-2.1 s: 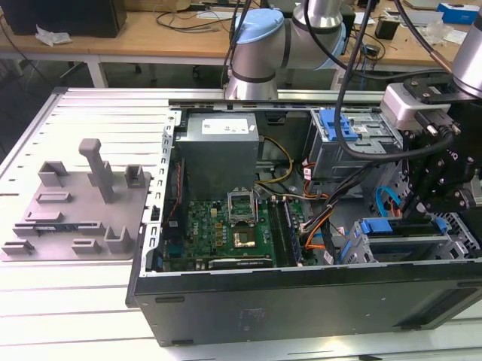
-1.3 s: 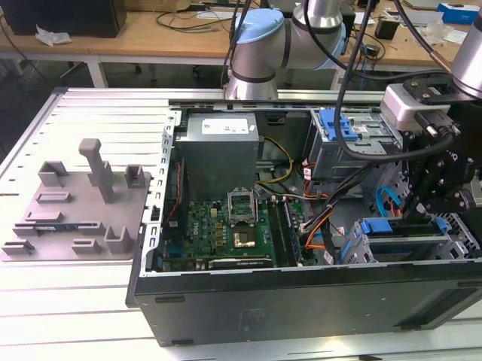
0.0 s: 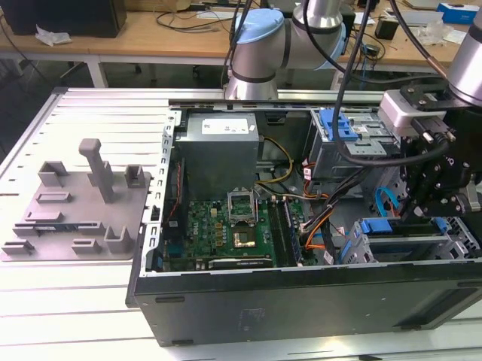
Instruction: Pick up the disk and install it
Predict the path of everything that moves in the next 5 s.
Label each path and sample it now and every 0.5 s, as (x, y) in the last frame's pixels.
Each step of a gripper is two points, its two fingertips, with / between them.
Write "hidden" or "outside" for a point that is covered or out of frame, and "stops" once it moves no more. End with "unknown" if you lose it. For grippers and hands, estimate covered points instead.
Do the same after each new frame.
gripper: (408, 215)/(411, 219) (408, 216)/(410, 220) (407, 213)/(411, 220) (411, 201)/(419, 213) (414, 196)/(422, 208) stops

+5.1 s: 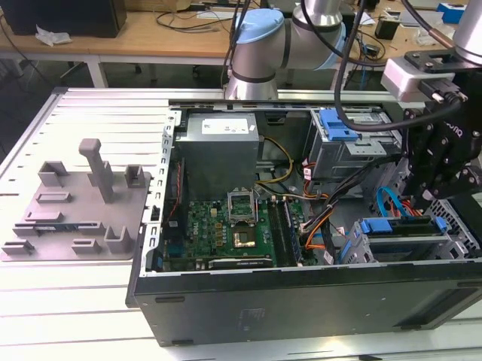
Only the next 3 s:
gripper: (410, 194)/(419, 206) (409, 194)/(417, 206) (408, 195)/(416, 206) (407, 195)/(415, 207) (405, 195)/(414, 207) (406, 200)/(407, 202) (404, 201)/(404, 201)

